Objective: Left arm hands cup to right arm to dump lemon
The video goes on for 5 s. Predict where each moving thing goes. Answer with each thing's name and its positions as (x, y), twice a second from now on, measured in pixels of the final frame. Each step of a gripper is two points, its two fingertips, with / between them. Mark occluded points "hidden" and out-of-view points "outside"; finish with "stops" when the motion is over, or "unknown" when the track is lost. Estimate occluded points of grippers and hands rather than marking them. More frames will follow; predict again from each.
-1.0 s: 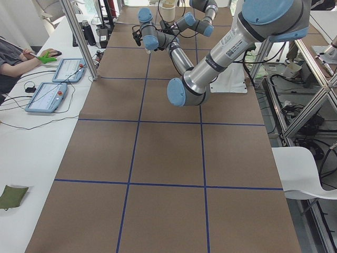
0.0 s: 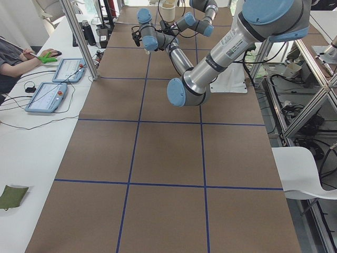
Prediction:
white mug: (149, 48) (139, 46) (127, 57) (119, 77) (125, 103) (134, 123) (146, 130) (158, 137) (166, 141) stops
robot's left gripper: (153, 48)/(153, 48) (144, 46)/(144, 45) (131, 51)/(131, 51) (117, 78)/(117, 77) (119, 108)/(119, 108) (136, 130)/(136, 130) (153, 139)/(153, 139) (163, 142)/(163, 142) (168, 143)/(167, 138) (151, 141)/(154, 128) (126, 147)/(132, 133)
robot's right gripper: (153, 48)/(150, 39) (153, 48)/(150, 39) (152, 47)/(149, 38) (146, 38)/(142, 31) (146, 25)/(145, 20) (153, 15)/(152, 10) (164, 11)/(161, 6) (167, 10)/(165, 5) (168, 11)/(166, 6) (173, 7)/(170, 2) (172, 5)/(169, 1)

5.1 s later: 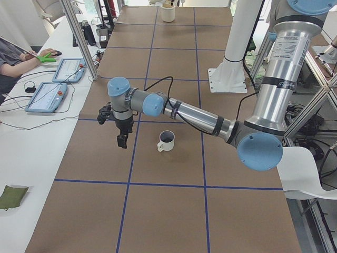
robot's left gripper: (125, 148)/(130, 133) (116, 155)/(119, 140) (116, 167)/(121, 150) (126, 181)/(133, 163) (136, 181)/(142, 162) (136, 182)/(142, 164) (136, 183)/(142, 164) (136, 182)/(142, 164) (138, 183)/(144, 164) (142, 183)/(147, 165) (142, 184)/(147, 165)

